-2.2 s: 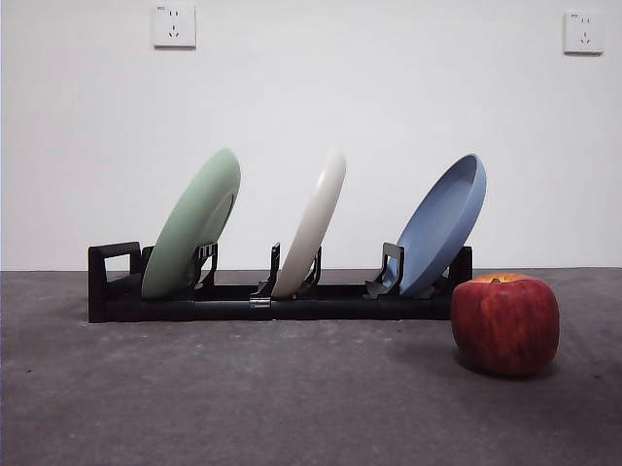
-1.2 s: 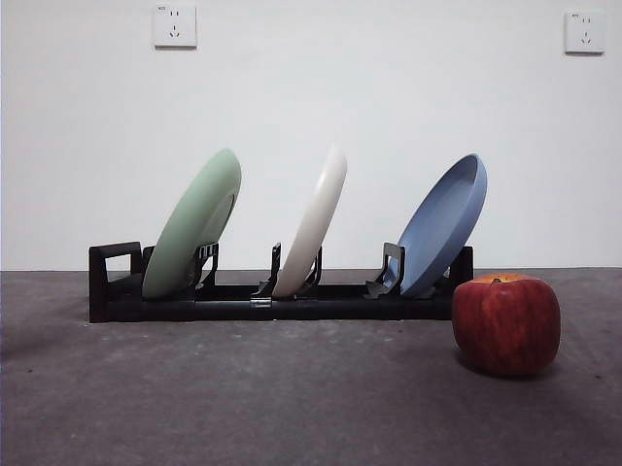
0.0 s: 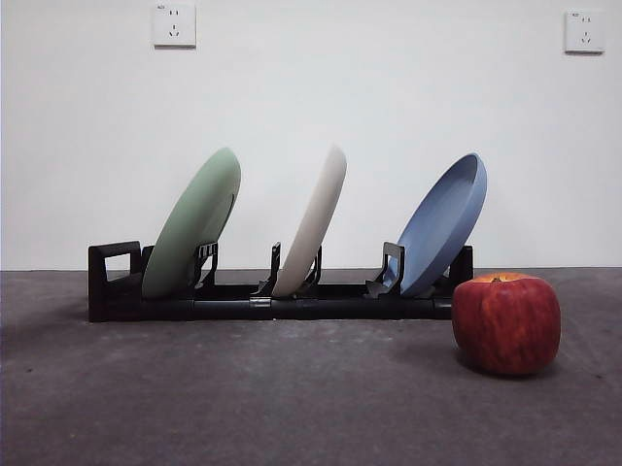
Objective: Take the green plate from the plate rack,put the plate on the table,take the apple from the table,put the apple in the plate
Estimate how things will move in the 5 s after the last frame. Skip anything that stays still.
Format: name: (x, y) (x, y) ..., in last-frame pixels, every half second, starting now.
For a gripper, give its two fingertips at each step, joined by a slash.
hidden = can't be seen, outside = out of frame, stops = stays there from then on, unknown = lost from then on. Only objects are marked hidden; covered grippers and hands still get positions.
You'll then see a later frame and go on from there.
green plate: (191, 223) (191, 223) (191, 223) (194, 222) (196, 221) (223, 112) hidden (127, 50) (145, 235) (225, 341) (234, 355)
left gripper: outside (179, 116)/(235, 89) (189, 148)/(246, 129) (207, 157)/(244, 150) (226, 158)/(237, 162) (258, 58)/(268, 64) outside outside (214, 202)/(233, 215) (304, 334)/(328, 351) (300, 371)/(343, 398)
right gripper: outside (437, 0)/(508, 23) (443, 0)/(516, 27) (448, 0)/(522, 29) (452, 0)/(528, 30) (452, 0)/(527, 30) (457, 0)/(535, 33) (468, 0)/(551, 40) (474, 0)/(563, 43) stops

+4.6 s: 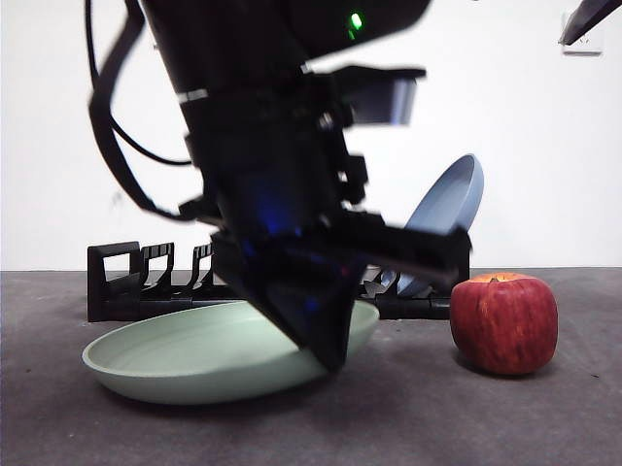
red apple: (505, 324) (505, 324) (505, 324) (505, 324) (505, 324) (505, 324) (468, 279) (380, 188) (258, 177) (242, 299) (243, 318)
left gripper: (310, 353)/(335, 372) (298, 374)/(344, 402) outside outside outside outside outside outside outside outside outside
right gripper: (474, 0)/(563, 43) (474, 0)/(563, 43) (487, 4)/(579, 47) (533, 79)/(608, 111) (500, 157)/(590, 176) (448, 254)/(557, 256) (415, 257)/(514, 252) (340, 166)/(426, 174) (216, 155)/(307, 172) (198, 289)/(288, 277) (197, 312)/(290, 296)

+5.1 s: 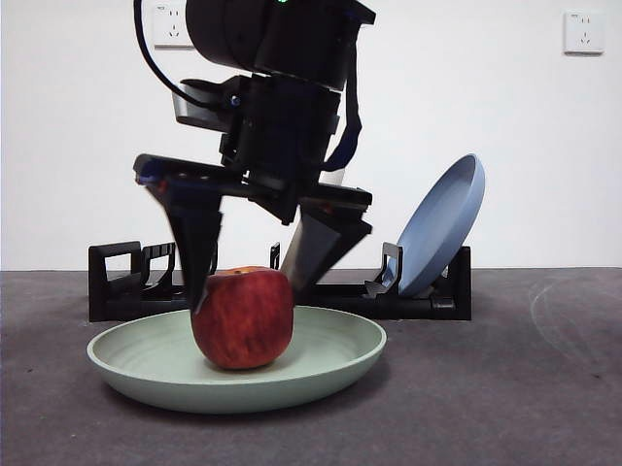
right gripper: (195, 313)/(291, 296) (194, 287)/(313, 284) (222, 72)/(342, 113) outside outside outside outside outside outside outside outside

